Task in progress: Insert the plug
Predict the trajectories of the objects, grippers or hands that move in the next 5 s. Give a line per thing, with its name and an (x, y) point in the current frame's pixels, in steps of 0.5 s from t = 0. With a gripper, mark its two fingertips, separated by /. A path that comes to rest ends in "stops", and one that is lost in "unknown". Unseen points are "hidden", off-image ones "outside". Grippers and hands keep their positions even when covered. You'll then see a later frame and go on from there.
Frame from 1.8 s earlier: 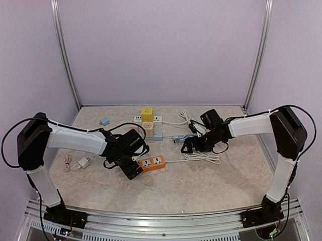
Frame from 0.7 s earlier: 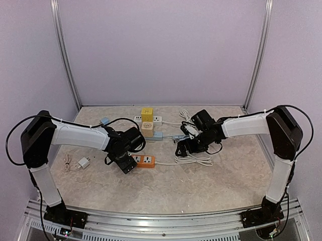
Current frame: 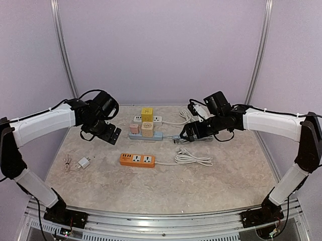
white charger with thin cable: (84, 163) (84, 163) (84, 163) (84, 163) (85, 163) (87, 162) (87, 162) (91, 161) (99, 157) (114, 146) (144, 132)
robot's left gripper: (98, 130)/(116, 139) (84, 146)/(103, 152) (81, 158)/(98, 165) (78, 162)/(94, 167) (81, 162)/(90, 165) (85, 161)/(92, 162) (84, 162)/(94, 164) (86, 163)/(94, 163) (96, 153)/(103, 154) (111, 143)/(120, 143) (138, 130)/(147, 127)
robot's right gripper: (181, 136)/(197, 131) (184, 135)/(200, 130) (185, 136)/(200, 132) (185, 138)/(200, 133) (186, 136)/(200, 131) (187, 135)/(201, 130) (187, 136)/(201, 131) (187, 136)/(202, 130) (189, 135)/(203, 129) (188, 129)/(199, 118) (175, 143)/(186, 124)

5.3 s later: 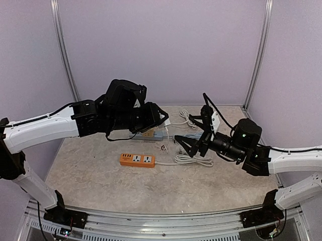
white charger with thin cable: (164, 121) (185, 115) (189, 112) (192, 110) (195, 110) (188, 101) (164, 123) (151, 151) (153, 160) (159, 161) hidden
robot's left gripper: (159, 120)/(167, 116) (180, 114)/(187, 109) (186, 110)/(191, 105) (189, 110)/(194, 105) (190, 112)/(195, 106) (152, 118)/(165, 107) (94, 140)/(111, 126) (88, 159)/(104, 146) (97, 160)/(111, 148) (111, 156)/(117, 151) (122, 155)/(124, 153)
robot's right gripper: (176, 137)/(189, 118) (182, 125)/(196, 111) (187, 122)/(198, 111) (189, 118)/(199, 110) (192, 116)/(196, 112) (188, 109)/(193, 105) (164, 131)/(166, 126) (152, 154)/(152, 149) (153, 162)/(153, 157) (162, 161)/(162, 156) (166, 154)/(166, 148)

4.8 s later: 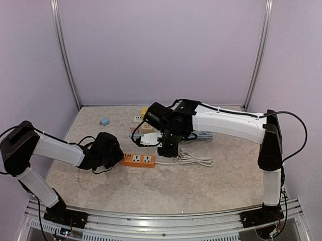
orange power strip: (137, 160) (151, 158) (156, 159) stops
coiled white power cord: (193, 158) (206, 157) (210, 157) stops
robot's left gripper: (119, 156)/(122, 153) (133, 154)/(136, 152) (138, 156)/(144, 152) (132, 150)/(139, 144) (126, 152)/(133, 146) (119, 155)/(127, 149) (118, 159)/(125, 152) (118, 158)/(126, 152) (117, 159)/(125, 153) (116, 157)/(124, 150) (118, 154)/(126, 148)
robot's right gripper: (164, 154)/(164, 149) (167, 154)/(168, 148) (172, 157)/(173, 152) (172, 159)/(173, 154) (171, 159)/(171, 154) (169, 159)/(169, 154) (168, 170)/(168, 151) (165, 158)/(167, 138) (164, 149)/(168, 128) (184, 138)/(192, 120) (174, 158)/(176, 147)

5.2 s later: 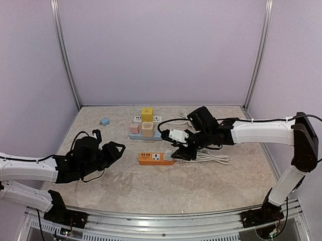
robot's left gripper: (117, 153)/(124, 147) (115, 156)/(123, 149) (115, 156)/(122, 150) (115, 156)/(122, 150) (110, 157)/(117, 150) (100, 155)/(107, 148) stops
robot's right gripper: (172, 157)/(174, 147) (169, 159)/(171, 149) (168, 157)/(169, 150) (166, 157)/(167, 152) (164, 156)/(164, 152) (163, 157)/(164, 152) (164, 159)/(164, 155) (163, 157)/(164, 152) (166, 161)/(168, 154) (166, 161)/(168, 153) (164, 155)/(166, 147)

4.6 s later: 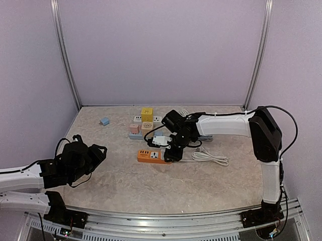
robot's left gripper: (99, 156)/(106, 148) (99, 156)/(106, 148) (99, 156)/(106, 149) (96, 158)/(105, 148) (80, 137)/(92, 121) (92, 114)/(105, 102) (91, 122)/(105, 114) (93, 123)/(107, 118) (96, 125)/(109, 120) (98, 125)/(107, 122) (95, 126)/(109, 120)
robot's right gripper: (166, 161)/(168, 153) (164, 155)/(165, 147) (163, 156)/(164, 151) (162, 159)/(163, 150) (163, 143)/(170, 123) (180, 137)/(195, 119) (183, 140)/(199, 124) (178, 142)/(194, 127) (174, 141)/(190, 126) (172, 141)/(188, 126) (170, 140)/(186, 125)

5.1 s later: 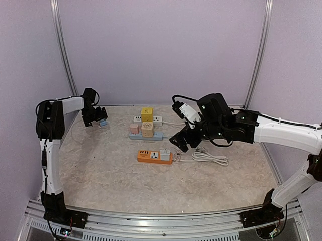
light blue plug adapter: (103, 122) (103, 122) (103, 122) (110, 124) (126, 118) (153, 120) (165, 116) (172, 109) (174, 107) (175, 108) (177, 109)
robot's left gripper: (93, 124)/(106, 118) (96, 121)/(110, 115) (99, 123)/(107, 121) (103, 128)/(111, 125) (122, 118)/(131, 113) (149, 121)/(159, 118) (159, 118)/(169, 116) (166, 111)/(175, 107) (170, 110)/(178, 105) (171, 111)/(179, 106) (172, 112)/(180, 107)
robot's right gripper: (170, 140)/(186, 125) (169, 139)/(185, 124) (168, 140)/(184, 124) (170, 145)/(185, 128) (177, 148)/(190, 129) (175, 138)/(189, 123) (174, 127)/(191, 116) (175, 126)/(191, 114) (171, 123)/(187, 112) (168, 118)/(183, 107) (169, 116)/(180, 107)

